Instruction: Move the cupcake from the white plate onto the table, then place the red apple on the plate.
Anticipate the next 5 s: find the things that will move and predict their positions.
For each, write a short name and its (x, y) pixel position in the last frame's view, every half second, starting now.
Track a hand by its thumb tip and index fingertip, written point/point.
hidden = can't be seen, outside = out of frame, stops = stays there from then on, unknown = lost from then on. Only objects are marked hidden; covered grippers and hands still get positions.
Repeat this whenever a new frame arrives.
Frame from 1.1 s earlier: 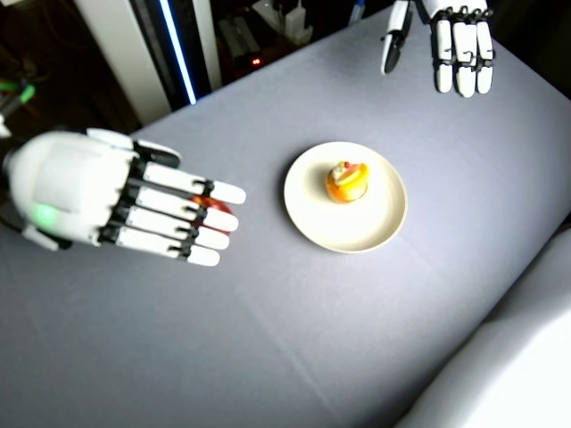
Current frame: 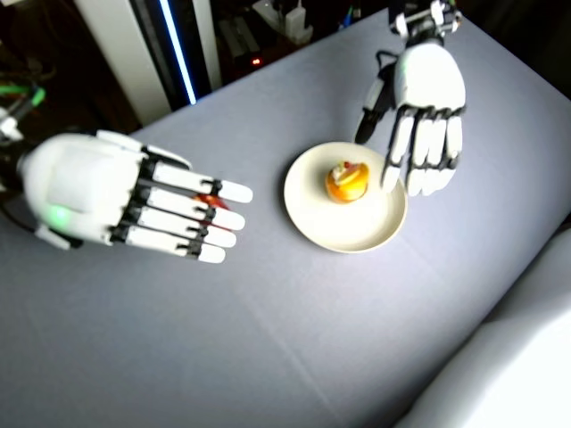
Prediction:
orange frosted cupcake: (347, 182) (347, 182) (347, 182) (346, 175) (372, 150) (416, 103) (410, 114) stops
left robot hand: (189, 168)/(251, 195) (190, 169)/(251, 197) (191, 171)/(252, 199) (190, 173)/(250, 202) (190, 173)/(250, 203) (193, 170)/(252, 202) (191, 172)/(249, 203) (190, 167)/(250, 197) (188, 167)/(255, 194) (191, 183)/(259, 211) (224, 187)/(268, 208)
right robot hand: (360, 142)/(386, 190) (349, 150)/(370, 200) (339, 159)/(353, 211) (336, 163)/(351, 196) (360, 141)/(378, 169) (400, 95)/(422, 118) (392, 109)/(425, 137) (377, 100)/(431, 125) (369, 73)/(444, 77) (366, 57)/(447, 40) (367, 58)/(444, 39)

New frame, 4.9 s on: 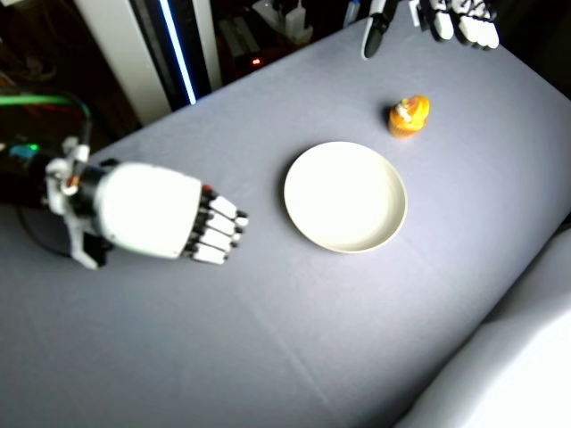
red apple: (204, 209) hidden hidden hidden hidden hidden hidden (338, 197) stops
left robot hand: (198, 193)/(244, 218) (326, 162)/(364, 166) (336, 167)/(371, 171) (343, 171)/(376, 175) (338, 172)/(376, 179) (333, 172)/(375, 182) (328, 172)/(374, 183) (325, 162)/(400, 168) (281, 143)/(373, 152) (210, 111)/(293, 122) (174, 76)/(252, 91)
right robot hand: (367, 58)/(444, 39) (368, 57)/(444, 38) (367, 59)/(444, 42) (366, 60)/(443, 44) (364, 60)/(441, 43) (361, 59)/(440, 42) (362, 58)/(442, 40) (362, 58)/(442, 40) (368, 55)/(450, 33) (374, 32)/(448, 23) (372, 4)/(430, 21)

